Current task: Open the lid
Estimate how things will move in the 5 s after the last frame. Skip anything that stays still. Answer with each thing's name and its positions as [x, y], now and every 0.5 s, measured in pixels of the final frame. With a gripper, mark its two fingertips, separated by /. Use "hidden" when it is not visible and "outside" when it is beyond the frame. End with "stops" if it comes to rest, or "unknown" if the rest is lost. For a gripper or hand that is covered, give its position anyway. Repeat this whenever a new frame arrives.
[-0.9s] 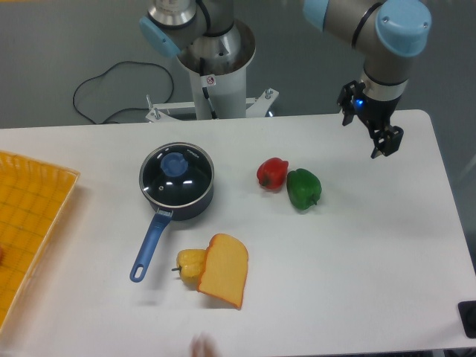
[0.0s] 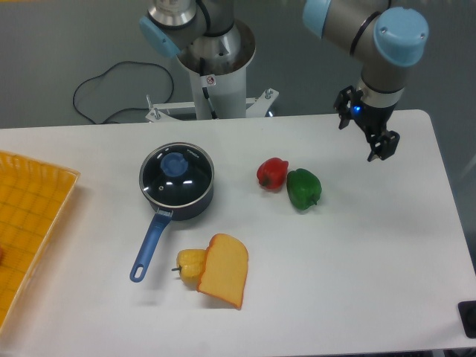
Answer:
gripper: [374, 156]/[347, 127] [346, 166]/[320, 137] [313, 184]/[281, 158] [264, 193]/[234, 166] [213, 194]/[185, 168] [182, 189]/[156, 162] [188, 173]/[163, 149] [191, 172]/[167, 148] [191, 179]/[166, 155] stops

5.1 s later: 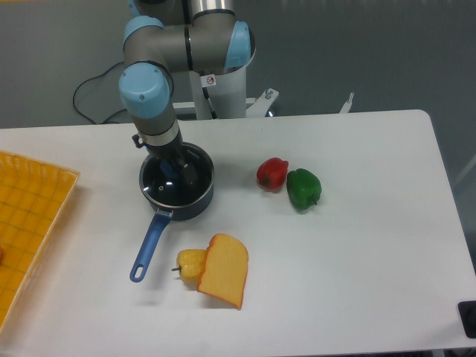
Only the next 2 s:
gripper: [187, 180]/[163, 155] [185, 179]/[166, 159] [183, 178]/[168, 163] [181, 176]/[170, 165] [186, 178]/[174, 166]

